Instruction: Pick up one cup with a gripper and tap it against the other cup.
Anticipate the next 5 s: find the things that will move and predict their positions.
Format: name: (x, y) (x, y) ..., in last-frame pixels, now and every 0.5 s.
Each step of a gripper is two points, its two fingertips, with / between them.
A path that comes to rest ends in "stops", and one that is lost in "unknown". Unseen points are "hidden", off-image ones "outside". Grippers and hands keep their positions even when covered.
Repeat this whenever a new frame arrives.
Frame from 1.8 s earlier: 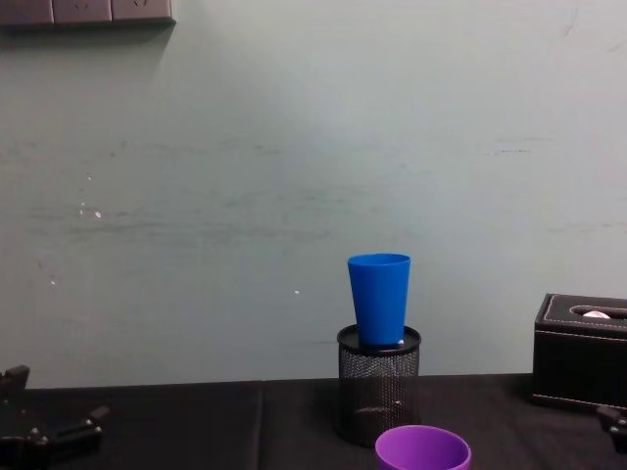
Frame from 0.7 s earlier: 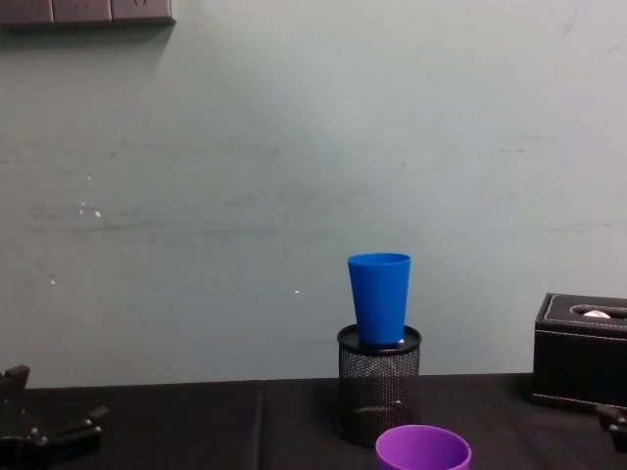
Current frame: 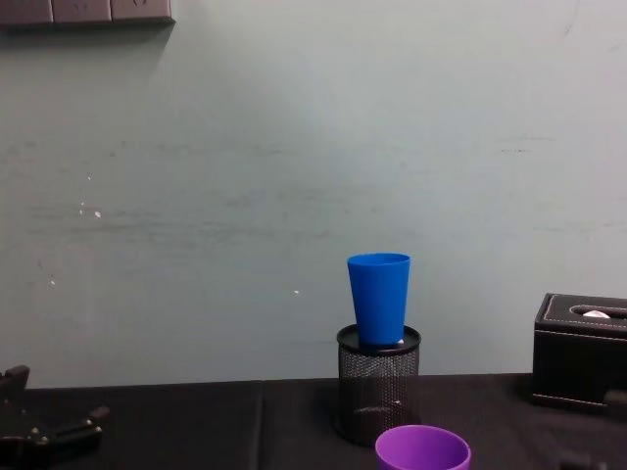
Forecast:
robot's right gripper: (564, 466)/(608, 406) outside/(551, 466) outside/(500, 457) outside/(450, 457) outside/(441, 442) outside/(436, 442) outside/(437, 441) outside/(432, 445) stops

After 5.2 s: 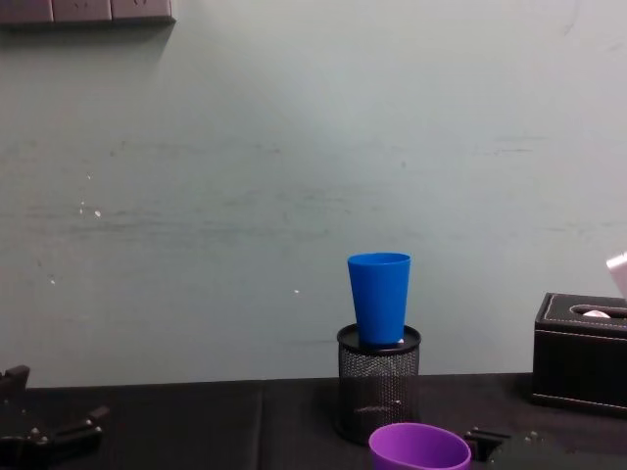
purple plastic cup: (420, 452) (415, 445) (410, 366) (403, 343) (402, 338) (402, 338) (402, 338) (402, 338) (389, 304) (381, 308) (373, 301)
robot's right gripper: outside/(430, 445) (394, 452)/(426, 419) (392, 344)/(423, 320) (382, 312)/(412, 292) (382, 312)/(413, 291) (382, 312)/(413, 292) (382, 312)/(412, 292) (382, 312)/(412, 292) (368, 280)/(403, 264) (360, 285)/(397, 273) (352, 279)/(389, 268)

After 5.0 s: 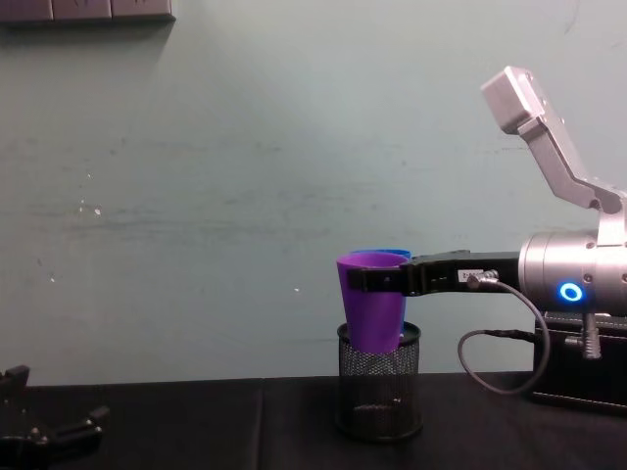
purple plastic cup: (373, 301) (378, 293) (378, 293) (378, 294) (377, 295) (377, 295) (377, 295) (379, 298) (389, 311) (397, 330) (405, 348)
robot's right gripper: (352, 279)/(389, 268) (358, 270)/(395, 261) (357, 271)/(394, 262) (357, 272)/(394, 263) (357, 272)/(394, 263) (357, 272)/(394, 263) (357, 272)/(394, 263) (358, 276)/(394, 266) (370, 284)/(405, 274) (379, 289)/(412, 276) (386, 319)/(416, 301)

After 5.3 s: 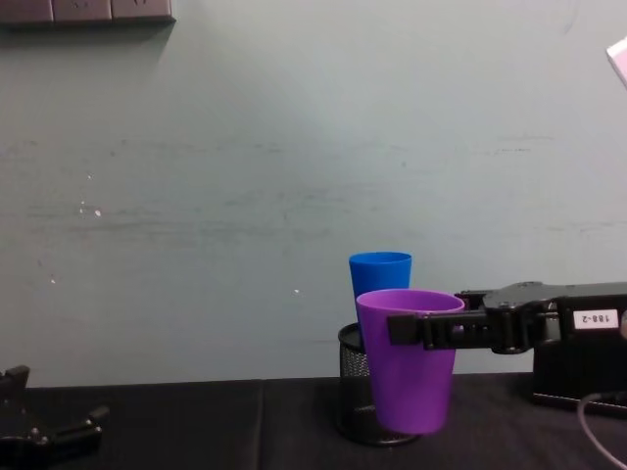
purple plastic cup: (409, 359) (409, 361) (409, 362) (409, 362) (408, 369) (407, 405) (409, 426) (411, 442) (413, 448) stops
robot's right gripper: (392, 330)/(421, 310) (389, 334)/(419, 314) (390, 333)/(420, 313) (390, 333)/(420, 313) (386, 326)/(416, 306) (384, 385)/(414, 358) (391, 431)/(420, 398) (394, 446)/(422, 411) (395, 466)/(422, 429) outside/(423, 439) outside/(423, 440)

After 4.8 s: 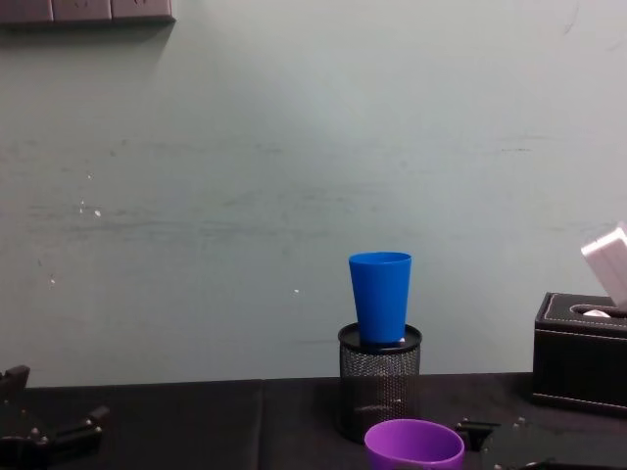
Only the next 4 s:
robot's right gripper: outside/(423, 440) outside/(423, 440) outside/(424, 440) outside/(424, 440) outside/(431, 422) (430, 357)/(485, 328) (502, 384)/(569, 362) stops

